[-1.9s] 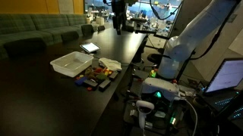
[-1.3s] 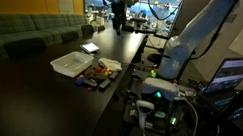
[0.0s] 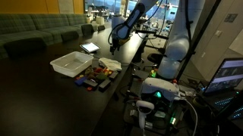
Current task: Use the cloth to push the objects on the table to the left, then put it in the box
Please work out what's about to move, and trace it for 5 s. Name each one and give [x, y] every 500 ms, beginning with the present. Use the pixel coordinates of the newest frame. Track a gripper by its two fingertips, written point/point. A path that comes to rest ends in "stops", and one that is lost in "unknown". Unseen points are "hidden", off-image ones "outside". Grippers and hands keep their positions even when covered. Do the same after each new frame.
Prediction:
white cloth: [110, 64] [110, 64] [110, 64] [110, 64] [111, 64] [111, 64] [113, 65] [118, 67] [123, 72] [122, 78] [118, 80]
dark grey eraser block: [114, 76] [114, 76] [114, 76] [114, 76] [114, 76] [114, 76] [114, 76] [114, 76] [113, 76] [111, 77] [108, 81]
gripper: [118, 50]/[113, 54] [117, 59]/[112, 63] [114, 63]/[109, 66] [113, 63]/[108, 66] [113, 64]/[108, 67] [112, 66]/[111, 67] [115, 66]/[115, 66] [122, 65]/[122, 66] [125, 71]/[125, 71] [122, 75]/[121, 76] [114, 78]/[113, 79]

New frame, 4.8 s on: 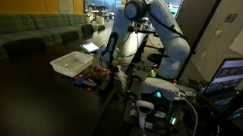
white cloth: [120, 79] [114, 82] [107, 87] [99, 94] [95, 98] [97, 95] [100, 90] [110, 78] [115, 70] stops
dark grey eraser block: [89, 84] [88, 85] [84, 86] [80, 88] [77, 90] stops
dark grey eraser block: [104, 87] [101, 92] [93, 96] [83, 100] [74, 102] [71, 104] [68, 106] stops
dark grey eraser block: [109, 79] [106, 85] [101, 93] [93, 103] [88, 111] [85, 112] [84, 114] stops
red plush vegetable with green leaves: [98, 75] [94, 75] [92, 76] stops
orange disc: [89, 89] [89, 90] [84, 92] [76, 96] [70, 99] [68, 99] stops
gripper: [117, 77]/[117, 77] [109, 81]/[109, 82] [104, 89]/[103, 90] [95, 96]/[94, 98] [85, 99]/[84, 100] [86, 97]/[84, 98] [102, 83]/[101, 84] [114, 69]/[113, 70] [117, 61]/[116, 61] [115, 60]/[114, 60] [109, 66]/[108, 66]

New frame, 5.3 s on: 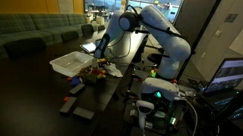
white cloth: [113, 70] [112, 72] [108, 76] [103, 81] [95, 89] [88, 97] [85, 98] [87, 93] [101, 80] [106, 75] [108, 71]
dark grey eraser block: [77, 90] [77, 90] [73, 91] [65, 95] [55, 99] [48, 102] stops
dark grey eraser block: [68, 106] [68, 106] [68, 107] [68, 107] [66, 110] [63, 118] [61, 122] stops
blue block: [76, 81] [74, 82] [66, 81] [59, 80] [55, 80] stops
brown teddy bear: [85, 73] [84, 73] [79, 76] [72, 78] [67, 80] hidden hidden [70, 80] stops
red plush vegetable with green leaves: [92, 76] [90, 77] [82, 80] [73, 83] [65, 87] [61, 88] stops
orange disc: [67, 99] [67, 99] [66, 100] [63, 103] [59, 107] [56, 111] stops
yellow play-dough tubs: [101, 75] [100, 76] [95, 80] [87, 85] [77, 94] [67, 103] [64, 105] stops
small red toy fruit: [103, 72] [101, 72] hidden hidden [94, 70] stops
gripper: [106, 68]/[105, 69] [105, 72]/[104, 72] [102, 76]/[101, 76] [94, 81]/[93, 81] [85, 89]/[83, 90] [74, 98]/[72, 99] [71, 95]/[70, 96] [83, 83]/[81, 84] [101, 71]/[99, 72] [110, 64]/[108, 64] [108, 63]/[107, 64]

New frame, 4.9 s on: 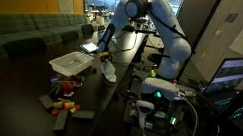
white cloth: [109, 71] [106, 70] [104, 70] [99, 74] [93, 79] [87, 85] [79, 92] [76, 95] [81, 90] [91, 83] [98, 77]
dark grey eraser block: [47, 102] [47, 102] [47, 102] [47, 102] [46, 103] [42, 107] [33, 116] [29, 121] stops
brown teddy bear: [72, 80] [72, 80] [72, 80] [72, 80] [69, 81] [61, 84] [48, 89] [40, 93] stops
red plush vegetable with green leaves: [62, 88] [62, 88] [62, 88] [62, 88] [60, 89] [51, 93] [33, 103] [23, 108] stops
orange disc: [55, 112] [55, 112] [55, 112] [55, 112] [55, 112] [55, 113] [54, 116] stops
small red toy fruit: [95, 69] [94, 69] [93, 70] [87, 73] [82, 75] hidden hidden [57, 95] [57, 95] [58, 96] [58, 97]
gripper: [108, 63]/[107, 64] [103, 64]/[102, 64] [99, 67]/[97, 67] [92, 70]/[91, 71] [84, 76]/[83, 76] [75, 82]/[74, 82] [63, 93]/[61, 93] [62, 92]/[60, 92] [76, 80]/[74, 80] [94, 73]/[93, 73] [102, 68]/[101, 68]

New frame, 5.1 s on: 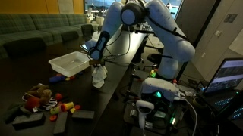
white cloth: [99, 76] [97, 77] [93, 77] [88, 80] [82, 84] [74, 90] [70, 93] [60, 88] [54, 71] [61, 53] [69, 50]
blue block: [57, 79] [57, 79] [57, 79] [56, 79] [53, 79] [48, 80] stops
gripper: [102, 68]/[100, 68] [95, 71]/[94, 71] [90, 72]/[89, 72] [83, 74]/[82, 74] [76, 78]/[74, 79] [66, 83]/[64, 84] [56, 87]/[54, 87] [48, 81]/[46, 81] [51, 58]/[48, 58] [60, 40]/[59, 40] [69, 39]/[67, 38]

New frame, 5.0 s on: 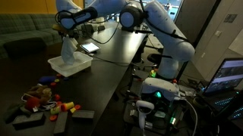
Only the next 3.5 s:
white cloth: [69, 50] [75, 64] stops
gripper: [69, 39]/[67, 38] [76, 44]/[70, 44] [75, 44]/[65, 45] [79, 40]/[69, 43] [93, 41]/[85, 44] [108, 42]/[101, 46] [113, 47]/[107, 50] unknown

